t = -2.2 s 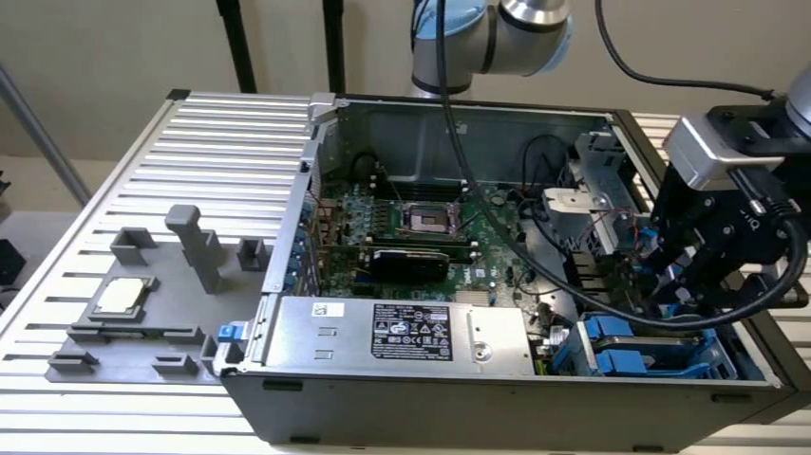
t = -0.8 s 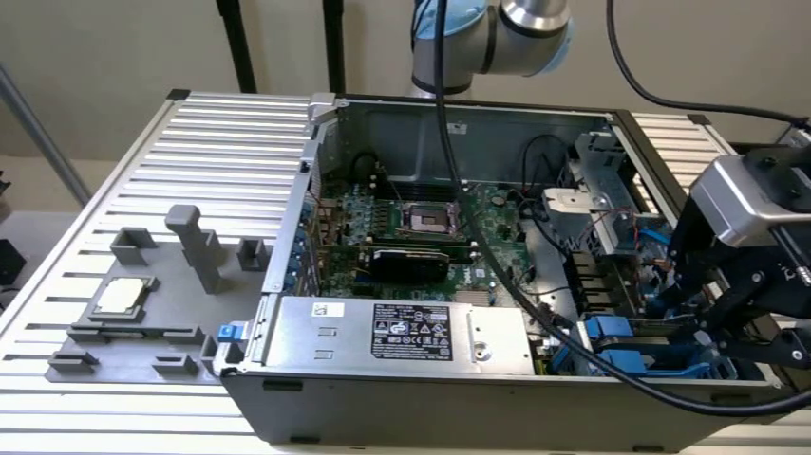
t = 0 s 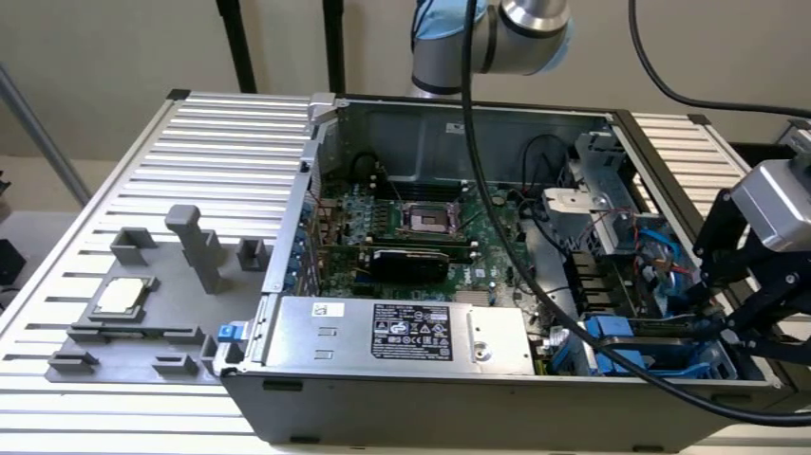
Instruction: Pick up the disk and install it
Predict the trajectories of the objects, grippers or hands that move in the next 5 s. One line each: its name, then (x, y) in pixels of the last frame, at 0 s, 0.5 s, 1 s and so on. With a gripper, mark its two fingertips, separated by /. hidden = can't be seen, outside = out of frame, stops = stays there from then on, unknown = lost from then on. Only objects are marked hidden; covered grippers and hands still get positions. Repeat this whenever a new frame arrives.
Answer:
gripper: (689, 300)/(705, 332) (694, 299)/(711, 331) (694, 299)/(712, 331) (694, 299)/(713, 331) (695, 303)/(708, 325) (698, 309)/(702, 317) (697, 308)/(701, 315) (695, 305)/(700, 313) (675, 302)/(679, 309) (669, 307)/(673, 314) (669, 311)/(674, 319)

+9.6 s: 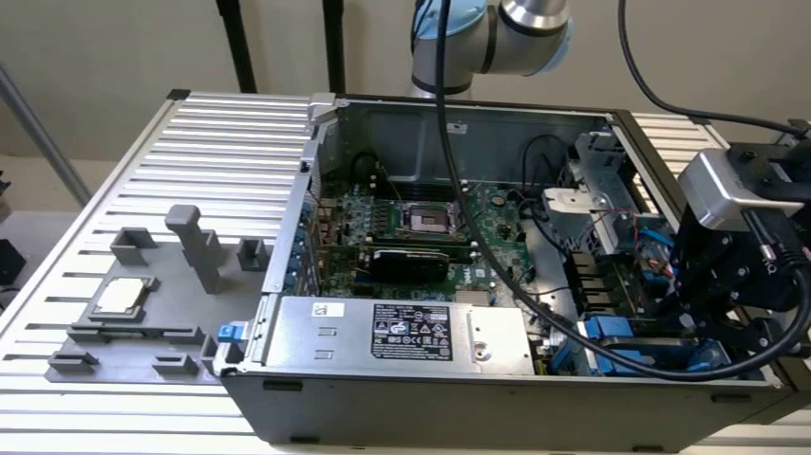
gripper: (666, 313)/(669, 320) (666, 314)/(669, 321) (666, 315)/(669, 321) (664, 315)/(667, 322) (665, 316)/(668, 322) (664, 315)/(667, 324) (666, 306)/(673, 322) (677, 294)/(684, 310) (685, 280)/(693, 297) (674, 268)/(681, 284) (669, 265)/(676, 280)

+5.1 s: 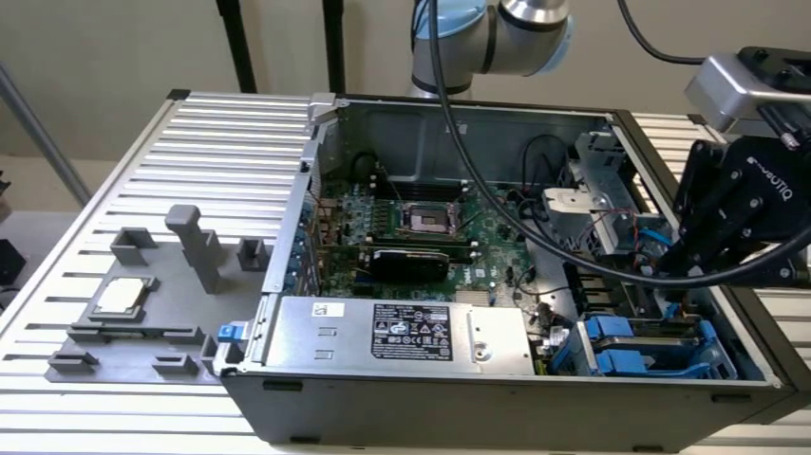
gripper: (669, 267)/(676, 282) (668, 273)/(678, 292) (662, 274)/(673, 297) (663, 274)/(675, 297) (663, 276)/(674, 297) (664, 280)/(671, 293) (665, 285)/(668, 291) (650, 285)/(654, 291) (645, 291)/(649, 297) (647, 298)/(651, 305) (650, 304)/(654, 310)

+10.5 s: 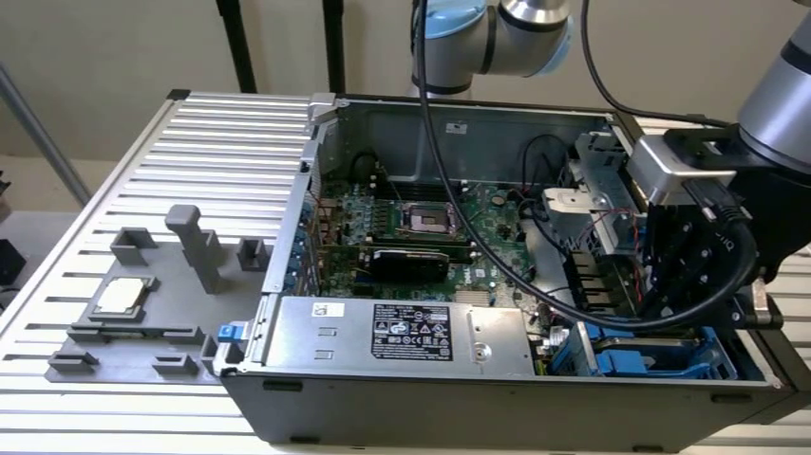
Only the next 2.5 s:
gripper: (650, 315)/(653, 321) (649, 314)/(653, 322) (649, 306)/(657, 321) (634, 303)/(642, 318) (626, 303)/(633, 317) (625, 302)/(633, 317)

